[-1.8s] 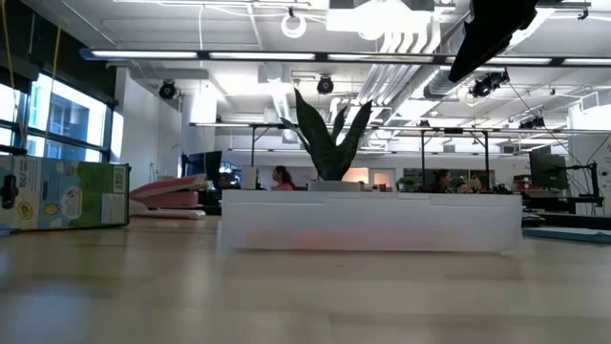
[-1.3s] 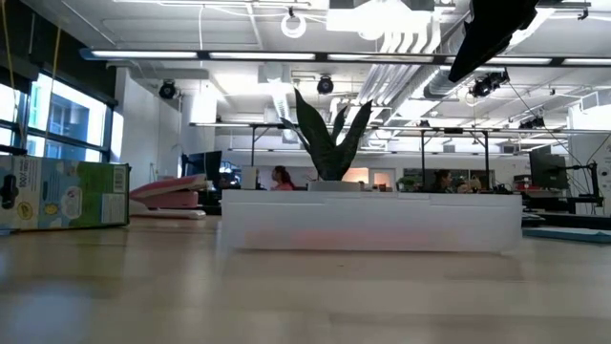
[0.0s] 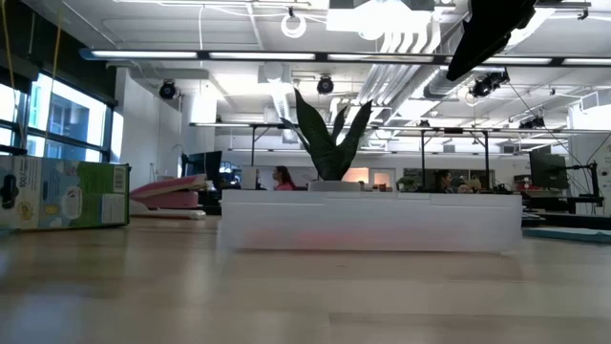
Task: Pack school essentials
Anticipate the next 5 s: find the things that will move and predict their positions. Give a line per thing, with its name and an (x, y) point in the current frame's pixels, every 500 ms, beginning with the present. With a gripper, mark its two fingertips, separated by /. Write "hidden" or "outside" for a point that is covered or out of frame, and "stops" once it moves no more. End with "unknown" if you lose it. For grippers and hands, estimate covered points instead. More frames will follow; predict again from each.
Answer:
green-handled scissors: hidden (59, 218) (60, 239) (61, 252) (61, 252) (63, 251) (65, 249) (59, 246) (39, 244) (52, 187) (129, 129)
robot's left gripper: outside outside outside outside outside outside outside outside outside outside (87, 154)/(88, 154)

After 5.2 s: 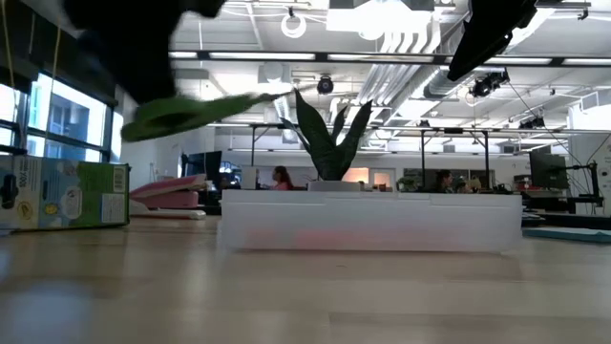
green-handled scissors: (193, 114) (314, 86) (314, 151) (312, 197) (311, 225) hidden hidden hidden hidden hidden hidden
robot's left gripper: (182, 130)/(186, 127) (292, 107)/(297, 101) (302, 161)/(308, 158) (295, 193)/(301, 192) (292, 194)/(303, 193) (288, 139)/(292, 135) (249, 90)/(250, 84) (214, 105)/(214, 101) (179, 120)/(179, 120) (166, 94)/(166, 94) (159, 106)/(159, 106)
robot's right gripper: (452, 71)/(451, 79) (450, 72)/(449, 79) (449, 73)/(449, 79) (451, 74)/(450, 80) (452, 75)/(451, 81) (454, 77)/(453, 83) (470, 88)/(469, 93) (482, 117)/(482, 119) (480, 125)/(483, 126) (480, 117)/(484, 118) (483, 97)/(488, 100)

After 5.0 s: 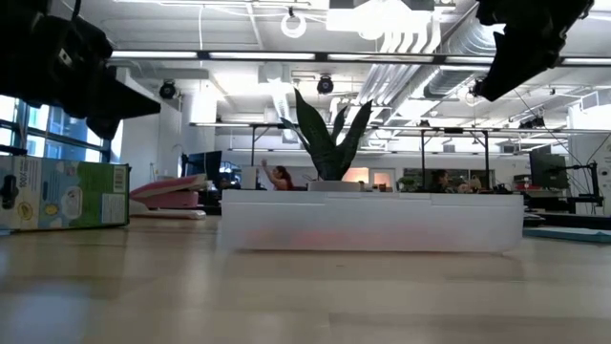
robot's right gripper: (483, 97)/(488, 100) (502, 120)/(508, 123) (534, 154)/(545, 158) (543, 160)/(555, 164) (556, 192)/(569, 190) (552, 211)/(577, 207) (558, 225)/(583, 220) (552, 237)/(579, 227) (553, 241)/(583, 230) (557, 242)/(603, 236) (564, 244)/outside

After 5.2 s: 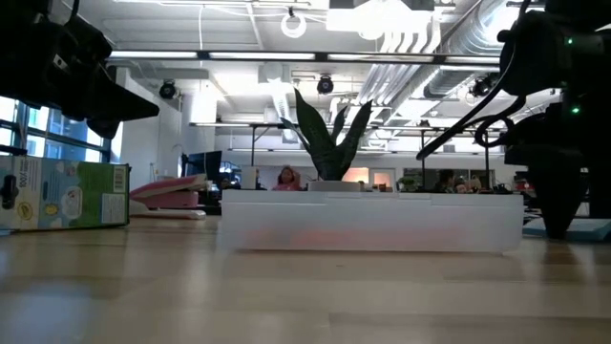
flat teal pack: (570, 229) (569, 227) (533, 184) (442, 124) (428, 147) (420, 167) (422, 211) (424, 236) stops
robot's right gripper: (565, 244)/(608, 238) (554, 236)/(590, 232) (509, 187)/(540, 190) (425, 113)/(436, 138) (410, 152)/(402, 153) (421, 179)/(407, 177) (415, 181)/(403, 178) (401, 158)/(398, 150) (403, 84)/(400, 82) (434, 56)/(434, 56) (461, 70)/(458, 89)

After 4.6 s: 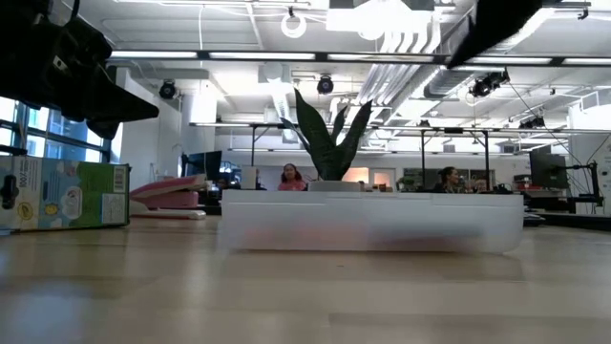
green and blue printed box: (59, 194) (59, 194) (59, 194) (59, 194) (59, 194) (59, 194) (59, 194) (59, 194) (59, 194) (62, 193) (123, 159)
robot's left gripper: (157, 111)/(157, 111) (158, 110)/(157, 110) (157, 110)/(156, 108) (161, 115)/(158, 106) (166, 56)/(161, 41) (142, 91)/(139, 79) (114, 133)/(116, 125) (94, 150)/(100, 145) (87, 175)/(93, 175) (86, 184)/(89, 185) (141, 147)/(142, 147)
robot's right gripper: (448, 69)/(448, 68) (460, 73)/(456, 92) (453, 85)/(450, 101) (453, 84)/(450, 101) (452, 83)/(450, 100) (452, 83)/(450, 101) (452, 84)/(450, 100) (452, 83)/(450, 101) (452, 83)/(450, 101) (452, 83)/(450, 101) (449, 62)/(452, 102)

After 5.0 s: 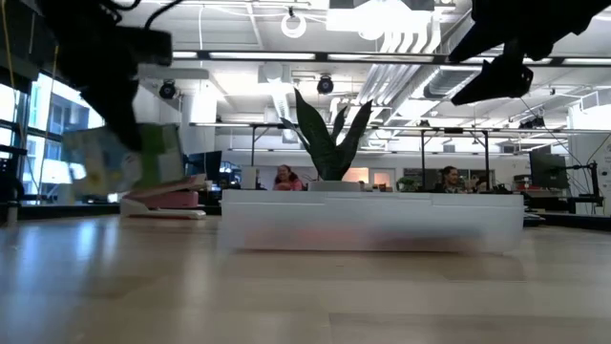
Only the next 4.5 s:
green and blue printed box: (123, 159) (178, 124) (217, 93) (235, 80) (250, 81) (252, 84) (250, 84) (257, 85) (262, 88) (263, 89)
robot's left gripper: (141, 147)/(142, 147) (193, 107)/(194, 108) (223, 72)/(224, 74) (234, 65)/(236, 70) (251, 64)/(252, 71) (253, 71)/(254, 79) (249, 68)/(250, 76) (254, 71)/(254, 79) (265, 71)/(265, 79) (268, 75)/(268, 82)
robot's right gripper: (449, 62)/(452, 102) (405, 11)/(417, 75) outside/(390, 44) outside/(355, 56) (317, 11)/(331, 91) outside/(288, 66) (280, 31)/(295, 92) (282, 54)/(296, 107) (283, 62)/(293, 103) (285, 72)/(290, 92)

